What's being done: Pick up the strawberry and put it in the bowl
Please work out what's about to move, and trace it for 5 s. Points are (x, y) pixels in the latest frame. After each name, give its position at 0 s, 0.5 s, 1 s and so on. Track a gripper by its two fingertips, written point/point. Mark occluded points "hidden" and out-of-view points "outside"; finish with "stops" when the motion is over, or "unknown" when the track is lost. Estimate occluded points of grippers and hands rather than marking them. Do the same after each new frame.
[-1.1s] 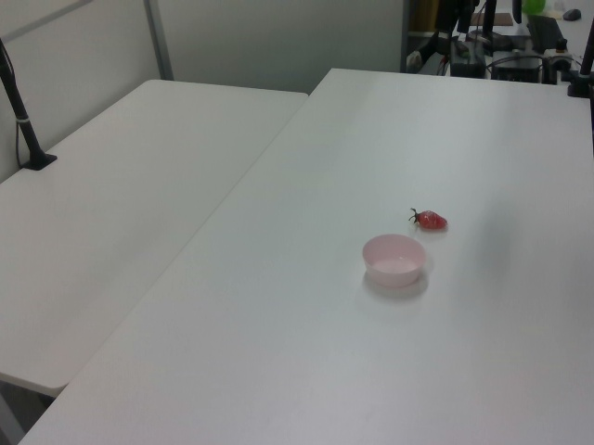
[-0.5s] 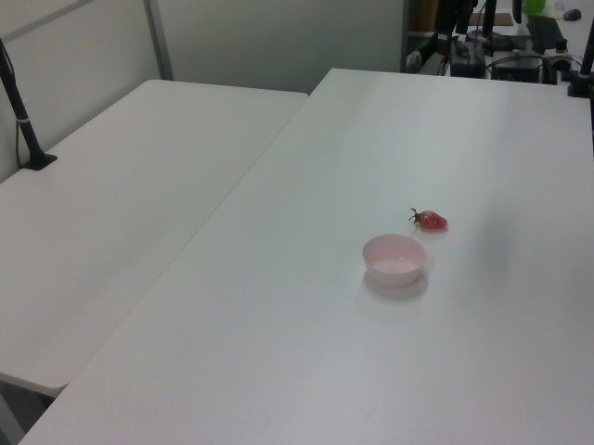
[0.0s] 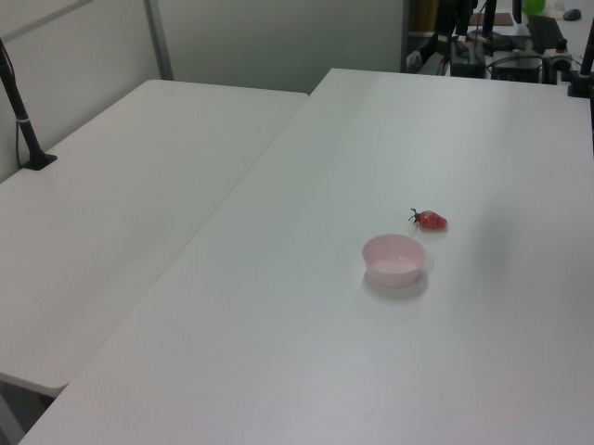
red strawberry: (430, 220) (430, 220) (430, 220) (430, 220) (430, 221) (425, 213) (409, 203) (399, 223) (398, 257) stops
gripper: (460, 35)/(443, 52) (453, 51)/(450, 70) (464, 117)/(466, 136) (458, 167)/(452, 184) (432, 213)/(422, 232) (426, 218)/(421, 227) (404, 188)/(399, 196) (400, 220)/(394, 231) (399, 206)/(383, 226) (421, 113)/(400, 127) (473, 40)/(449, 52)

